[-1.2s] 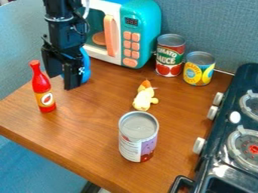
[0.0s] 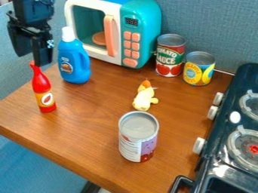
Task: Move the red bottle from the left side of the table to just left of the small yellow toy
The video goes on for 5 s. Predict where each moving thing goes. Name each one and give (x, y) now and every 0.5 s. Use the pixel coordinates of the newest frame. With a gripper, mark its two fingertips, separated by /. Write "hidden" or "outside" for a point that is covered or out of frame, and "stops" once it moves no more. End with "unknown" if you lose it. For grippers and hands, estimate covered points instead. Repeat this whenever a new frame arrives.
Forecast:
red sauce bottle: (42, 88) (42, 88) (42, 88) (42, 88) (42, 88) (52, 86) (94, 80) (121, 80) (122, 76) (120, 76) (120, 76)
black robot gripper: (23, 54)/(42, 64) (13, 53)/(32, 62) (18, 61)/(36, 70) (23, 69)/(41, 77) (30, 76)/(44, 83) (41, 73)/(50, 76) (85, 65)/(93, 68) (114, 66)/(121, 70) (116, 63)/(123, 67) (113, 63)/(123, 69) (104, 62)/(120, 71)

